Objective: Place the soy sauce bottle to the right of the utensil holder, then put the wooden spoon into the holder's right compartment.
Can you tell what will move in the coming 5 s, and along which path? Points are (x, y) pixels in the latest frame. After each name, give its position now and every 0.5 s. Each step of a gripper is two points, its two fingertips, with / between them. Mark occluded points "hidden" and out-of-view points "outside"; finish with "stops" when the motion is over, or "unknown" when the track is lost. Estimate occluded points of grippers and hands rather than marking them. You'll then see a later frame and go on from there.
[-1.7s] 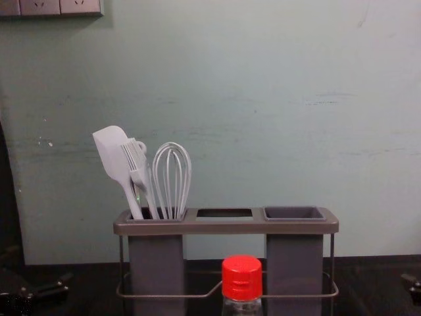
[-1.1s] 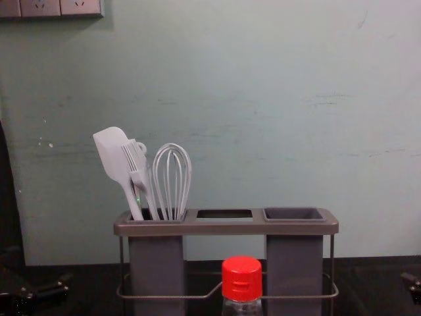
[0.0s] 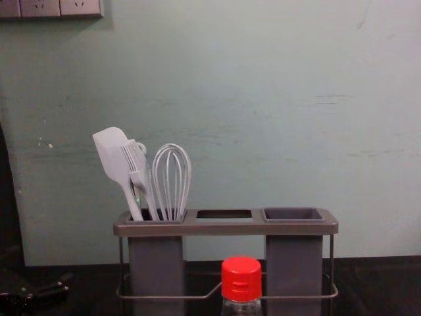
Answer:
soy sauce bottle with red cap: (242, 290) (242, 290) (242, 290) (242, 290) (242, 290) (242, 290) (242, 290) (249, 262) (255, 235) (272, 167) (295, 117)
robot's right gripper: outside (390, 303)/(408, 260) outside/(312, 269) outside/(256, 270) (207, 301)/(236, 260) (204, 298)/(234, 261) (209, 289)/(227, 266) (214, 285)/(226, 270) (223, 186)/(233, 175) (249, 62)/(258, 59) (277, 21)/(286, 20)

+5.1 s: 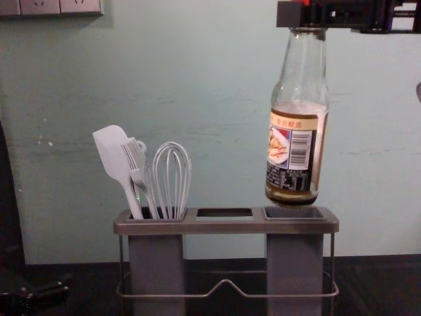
soy sauce bottle with red cap: (300, 109) (353, 109) (374, 160) (395, 210) (388, 247) (382, 260) (379, 264) stops
robot's right gripper: (281, 17)/(290, 16) (336, 16)/(343, 15) (400, 55)/(408, 52) (396, 134)/(404, 128) (371, 188)/(380, 179) (364, 210)/(373, 201) (361, 217)/(371, 208) (358, 222)/(368, 212) (356, 222)/(369, 210) (351, 229)/(376, 205) (351, 229)/(376, 205)

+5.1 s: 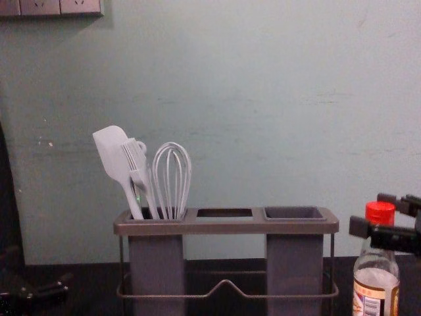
robot's right gripper: (351, 228)/(377, 204) (362, 172)/(390, 147) (313, 163)/(334, 135) (216, 305)/(253, 270) outside outside outside outside outside outside outside

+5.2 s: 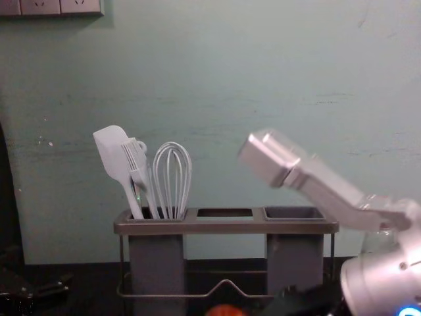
wooden spoon: (226, 311) (264, 231) (290, 130) (279, 95) (263, 111) (260, 135) (272, 162) (281, 168) (289, 176) (292, 193) (291, 205)
robot's right gripper: outside (195, 213)/(233, 182) (224, 52)/(267, 35) (229, 44)/(267, 29) (210, 74)/(244, 58) (208, 94)/(241, 77) (219, 122)/(250, 105) (240, 123)/(269, 105) (266, 140)/(295, 121) (274, 161)/(304, 140) (271, 170)/(302, 149)

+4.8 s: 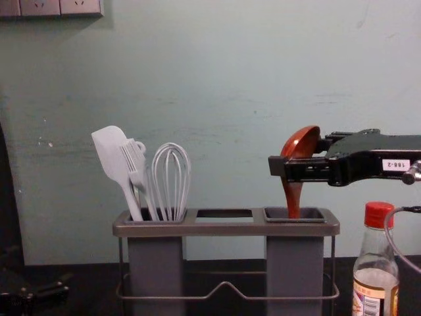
wooden spoon: (293, 201) (288, 209) (294, 212) (301, 215) (307, 218) (313, 218) stops
robot's right gripper: (274, 167)/(305, 146) (268, 174)/(300, 152) (268, 177)/(300, 156) (267, 178)/(301, 155) (266, 180)/(303, 154) (283, 141)/(327, 116) (347, 140)/(410, 114) (413, 196)/outside outside (419, 315)/outside (419, 315)/outside

